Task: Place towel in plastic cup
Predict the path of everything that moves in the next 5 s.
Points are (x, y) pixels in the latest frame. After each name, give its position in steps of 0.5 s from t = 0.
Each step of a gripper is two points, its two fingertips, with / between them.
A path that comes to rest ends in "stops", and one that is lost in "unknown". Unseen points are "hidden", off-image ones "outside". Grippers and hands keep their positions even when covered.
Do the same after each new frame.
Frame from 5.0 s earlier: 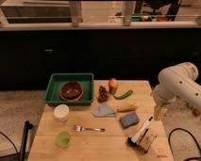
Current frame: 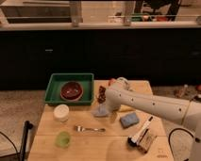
robot's right gripper: (110, 121)/(105, 102) (110, 121)/(105, 102) (110, 122)/(104, 103) (110, 122)/(104, 104) (110, 122)/(104, 104) (109, 120)/(104, 101) (108, 118)/(104, 99) (106, 116)/(102, 100) (104, 112)/(103, 106) (104, 110)/(103, 109) (103, 111)/(103, 110)

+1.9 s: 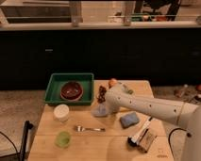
grey cloth towel: (104, 111) (103, 111) (104, 110) (103, 110) (103, 111) (102, 111) (101, 111) (98, 113) (94, 115) (90, 117) (87, 119)
robot's right gripper: (110, 123)/(104, 104) (109, 120)/(104, 102) (108, 118)/(104, 99) (106, 117)/(102, 99) (104, 113)/(102, 105) (104, 110)/(103, 109) (103, 111)/(103, 110) (105, 110)/(104, 109) (103, 110)/(103, 109) (101, 111)/(100, 110) (99, 112)/(98, 111)

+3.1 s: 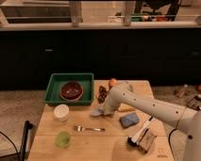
grey cloth towel: (101, 112) (97, 114) (94, 116) (90, 118) (86, 120) (82, 122) (78, 124) (75, 126) (71, 128) (67, 130) (63, 132)
robot's right gripper: (103, 111)/(103, 110) (105, 110)/(104, 109) (103, 110)/(102, 109) (101, 111)/(100, 110) (97, 113)/(96, 112) (91, 115)/(90, 114) (85, 118)/(84, 117) (79, 119)/(78, 119) (74, 120)/(73, 120) (71, 123)/(70, 122) (68, 125)/(67, 125)

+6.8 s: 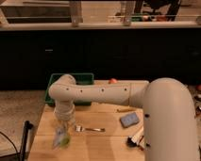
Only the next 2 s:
grey cloth towel: (59, 137) (59, 139) (59, 141) stops
robot's right gripper: (64, 130)/(63, 129) (63, 132)/(61, 132) (65, 135)/(60, 134) (72, 136)/(52, 133) (75, 135)/(50, 132)

